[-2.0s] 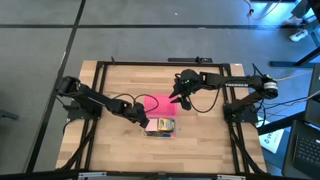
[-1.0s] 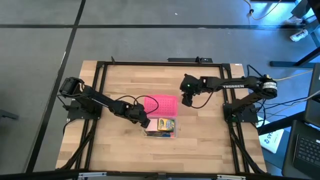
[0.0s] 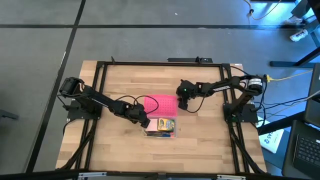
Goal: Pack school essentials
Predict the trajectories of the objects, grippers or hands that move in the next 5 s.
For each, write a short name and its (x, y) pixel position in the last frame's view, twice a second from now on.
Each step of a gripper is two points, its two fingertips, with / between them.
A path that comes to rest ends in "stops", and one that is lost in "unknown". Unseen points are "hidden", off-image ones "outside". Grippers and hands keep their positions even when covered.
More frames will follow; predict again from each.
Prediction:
robot's right gripper: (177, 100)/(178, 96) (176, 102)/(177, 98) (175, 103)/(176, 99) (174, 104)/(174, 101) (173, 104)/(174, 101) (173, 104)/(174, 101) (173, 104)/(174, 101) (173, 104)/(174, 101) (174, 102)/(175, 98) (171, 104)/(171, 100) (170, 106)/(169, 102)

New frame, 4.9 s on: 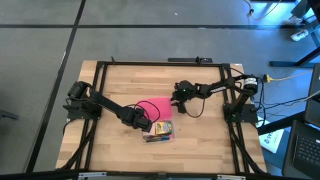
pencil box with pink lid: (157, 120) (155, 123) (153, 125) (152, 126) (152, 126) (151, 126) (151, 127) (151, 128) (150, 132) (149, 137) (149, 138)
yellow crayon box: (163, 128) (162, 130) (159, 133) (158, 134) (157, 135) (157, 135) (156, 135) (156, 135) hidden hidden hidden
robot's left gripper: (136, 124)/(145, 127) (136, 124)/(145, 127) (136, 124)/(145, 127) (136, 124)/(145, 127) (136, 125)/(145, 128) (133, 123)/(142, 127) (133, 122)/(142, 127) (133, 116)/(142, 121) (128, 110)/(137, 115) (129, 109)/(138, 115) (135, 123)/(142, 131)
robot's right gripper: (170, 106)/(169, 102) (168, 107)/(167, 103) (168, 112)/(166, 107) (167, 114)/(165, 110) (167, 114)/(165, 110) (167, 114)/(165, 110) (167, 114)/(165, 110) (166, 114)/(164, 110) (165, 118)/(162, 114) (163, 130)/(160, 126) (163, 133)/(160, 128)

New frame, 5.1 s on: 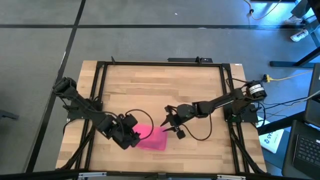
pencil box with pink lid: (149, 138) (149, 138) (151, 135) (153, 133) (153, 129) (154, 124) (154, 120) stops
robot's left gripper: (135, 125)/(141, 133) (140, 135)/(143, 144) (139, 132)/(142, 140) (142, 126)/(147, 134) (144, 122)/(149, 130) (144, 121)/(149, 128) (144, 120)/(148, 128) (139, 111)/(142, 118) (132, 105)/(132, 108) (125, 101)/(125, 102) (122, 103)/(122, 103)
robot's right gripper: (163, 132)/(160, 127) (164, 130)/(162, 125) (164, 130)/(162, 125) (165, 135)/(163, 130) (164, 134)/(162, 130) (163, 124)/(162, 120) (165, 116)/(165, 111) (163, 113)/(163, 109) (163, 112)/(163, 109) (174, 107)/(174, 107) (188, 112)/(188, 112)

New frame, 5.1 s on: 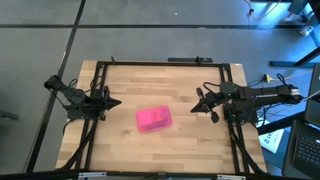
robot's right gripper: (190, 112)/(190, 112) (199, 107)/(199, 107) (205, 107)/(205, 107) (206, 107)/(206, 107) (204, 108)/(204, 108) (201, 103)/(201, 103) stops

